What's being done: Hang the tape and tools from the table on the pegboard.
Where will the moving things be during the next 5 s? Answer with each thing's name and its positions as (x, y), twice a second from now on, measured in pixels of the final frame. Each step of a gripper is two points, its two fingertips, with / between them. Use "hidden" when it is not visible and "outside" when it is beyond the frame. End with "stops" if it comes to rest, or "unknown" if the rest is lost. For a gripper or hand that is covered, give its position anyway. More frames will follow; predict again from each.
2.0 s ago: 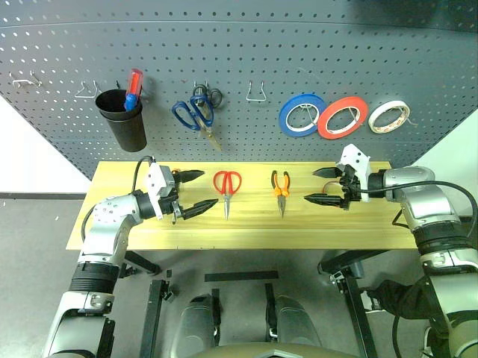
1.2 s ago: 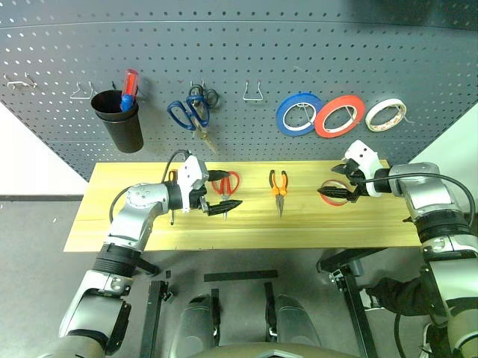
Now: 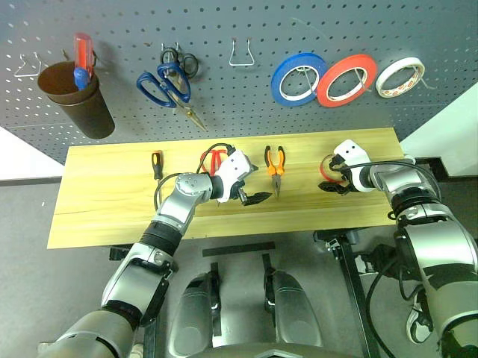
small red tape roll: (335, 169) (335, 168) (334, 167) (344, 151) (363, 125) (379, 101) (354, 102) (342, 102) (340, 108) stops
orange-handled pliers: (276, 169) (277, 168) (277, 167) (277, 170) (278, 175) (278, 180) (272, 183) stops
red-handled scissors: (217, 172) (217, 170) (217, 169) (218, 172) (220, 176) (222, 181) (216, 186) stops
black and orange screwdriver: (158, 179) (158, 178) (158, 177) (160, 179) (163, 183) (167, 187) (162, 193) (161, 193) (163, 193) stops
left gripper: (258, 169)/(272, 194) (258, 165)/(271, 191) (256, 161)/(270, 188) (251, 148)/(265, 180) (244, 131)/(257, 167) (239, 116)/(252, 156) (236, 111)/(250, 151) (231, 108)/(248, 145) (227, 119)/(244, 153) (214, 148)/(230, 178) (197, 158)/(212, 184)
right gripper: (329, 166)/(318, 186) (327, 168)/(320, 183) (327, 170)/(324, 179) (337, 158)/(332, 164) (353, 136)/(348, 143) (365, 116)/(359, 122) (342, 113)/(336, 119) (334, 110)/(322, 123) (333, 125)/(312, 146) (315, 154)/(297, 169) (290, 155)/(272, 165)

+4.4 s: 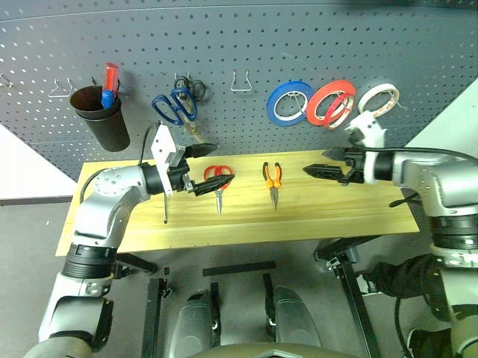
small red tape roll: (339, 110) (340, 110) (350, 97) (357, 86) (355, 84) (356, 84) (359, 85) (357, 96) hidden hidden (329, 118)
orange-handled pliers: (273, 183) (274, 183) (275, 174) (277, 168) (276, 165) (270, 159) (263, 154) (262, 109) (254, 48) (243, 21) (238, 41)
red-handled scissors: (219, 186) (220, 186) (218, 177) (217, 170) (217, 169) (218, 169) (219, 169) (220, 176) (219, 185) (217, 189) (214, 191)
black and orange screwdriver: (164, 193) (165, 192) (163, 185) (159, 179) (158, 177) (159, 177) (160, 177) (162, 183) (164, 191) (162, 196) (160, 199)
left gripper: (219, 146)/(235, 176) (197, 157)/(212, 184) (197, 159)/(213, 185) (197, 159)/(213, 184) (196, 160)/(212, 185) (189, 151)/(207, 178) (181, 140)/(200, 169) (169, 124)/(189, 157) (159, 100)/(181, 134) (157, 86)/(181, 119) (163, 93)/(187, 124)
right gripper: (321, 154)/(303, 169) (292, 154)/(273, 166) (283, 155)/(268, 165) (282, 158)/(267, 164) (279, 161)/(269, 165) (272, 157)/(264, 162) (264, 152)/(256, 158) (265, 110)/(253, 118) (261, 46)/(242, 53) (251, 14)/(229, 19) (244, 37)/(225, 40)

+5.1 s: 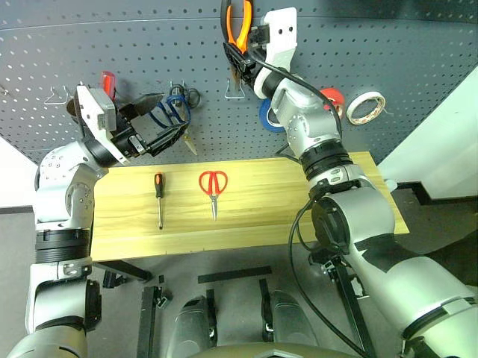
small red tape roll: (329, 118) hidden hidden (330, 121) (343, 123) (345, 123) (346, 113) (347, 102) (349, 102) (346, 101) (351, 103)
orange-handled pliers: (237, 45) (238, 58) (239, 74) (243, 83) (250, 83) (252, 83) (252, 69) (249, 57) stops
red-handled scissors: (214, 191) (214, 192) (216, 192) (218, 192) (223, 191) (224, 191) (223, 185) (220, 179) (214, 177) (212, 184) (210, 174)
black and orange screwdriver: (160, 199) (160, 199) (162, 199) (165, 198) (170, 197) (171, 196) (170, 190) (164, 185) stops
left gripper: (164, 95)/(188, 125) (164, 100)/(188, 128) (163, 108)/(187, 134) (167, 132)/(192, 154) (182, 166)/(208, 177) (204, 185)/(229, 191) (209, 192)/(235, 195) (214, 189)/(233, 190) (212, 186)/(217, 187) (208, 193)/(214, 194) (202, 187)/(208, 189)
right gripper: (243, 42)/(224, 44) (252, 40)/(229, 45) (266, 34)/(236, 42) (284, 51)/(258, 71) (279, 130)/(271, 157) (284, 145)/(281, 173) (287, 151)/(285, 179) (290, 145)/(287, 173) (291, 142)/(289, 172) (293, 141)/(291, 170) (292, 129)/(290, 161)

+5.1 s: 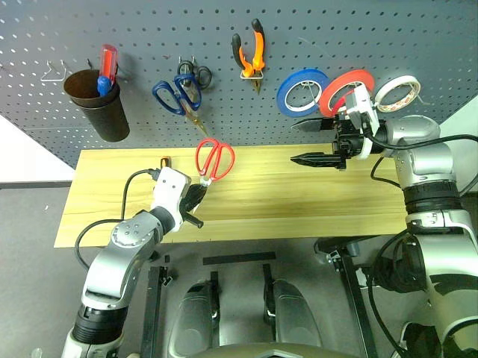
small red tape roll: (353, 104) (350, 107) (347, 116) (344, 116) (341, 116) (342, 119) (355, 122) (353, 114) (367, 98) (361, 93) (364, 93)
orange-handled pliers: (251, 57) (250, 64) (249, 74) (249, 75) (246, 75) (249, 78) (261, 79) (261, 69) (265, 43) (254, 41) (254, 41)
red-handled scissors: (210, 171) (202, 124) (191, 119) (199, 121) (190, 119) (196, 117) (209, 116) (205, 107) (197, 90) (187, 89) (190, 89)
black and orange screwdriver: (167, 185) (167, 188) (169, 193) (169, 194) (167, 195) (169, 195) (176, 193) (173, 188) (170, 177) (165, 178) (167, 182)
left gripper: (201, 185)/(207, 187) (194, 142)/(201, 145) (184, 136)/(190, 140) (192, 136)/(198, 139) (184, 136)/(215, 150) (146, 160)/(181, 165) (146, 176)/(179, 177) (152, 180)/(181, 182) (156, 167)/(186, 169) (163, 164)/(174, 166) (164, 166)/(171, 166)
right gripper: (291, 127)/(290, 159) (298, 88)/(295, 124) (300, 82)/(297, 119) (304, 78)/(300, 114) (308, 78)/(302, 116) (284, 116)/(285, 149) (266, 127)/(262, 153) (261, 129)/(260, 160) (249, 139)/(246, 168) (251, 141)/(249, 169) (253, 140)/(252, 169)

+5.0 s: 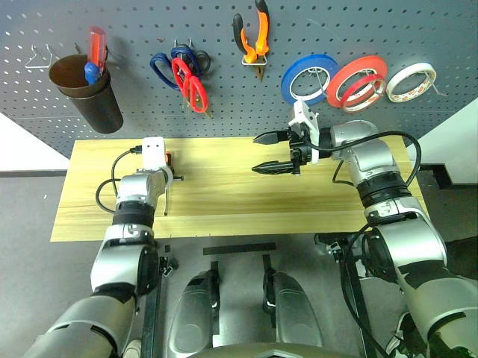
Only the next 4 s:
small red tape roll: (364, 93) (372, 95) (354, 111) (347, 117) (344, 121) (345, 121) (343, 122) (341, 125) (340, 128)
orange-handled pliers: (254, 41) (262, 41) (260, 63) (258, 73) (256, 78) (255, 78) (253, 80) (252, 85) (251, 89)
red-handled scissors: (190, 89) (199, 88) (202, 104) (204, 111) (203, 115) (202, 116) (200, 117) (200, 120) (200, 122)
black and orange screwdriver: (167, 182) (164, 191) (155, 134) (116, 70) (83, 27) (94, 57) (112, 85) (118, 94) (122, 101)
left gripper: (164, 166)/(171, 166) (162, 175)/(173, 177) (147, 122)/(164, 124) (103, 52)/(123, 53) (66, 5)/(88, 5) (75, 31)/(99, 32) (105, 68)/(128, 77) (150, 129)/(167, 149) (183, 169)/(196, 196)
right gripper: (253, 140)/(252, 169) (268, 128)/(270, 160) (290, 78)/(293, 115) (295, 61)/(298, 100) (298, 56)/(300, 95) (299, 59)/(300, 96) (297, 77)/(296, 113) (288, 121)/(287, 152) (282, 147)/(281, 175)

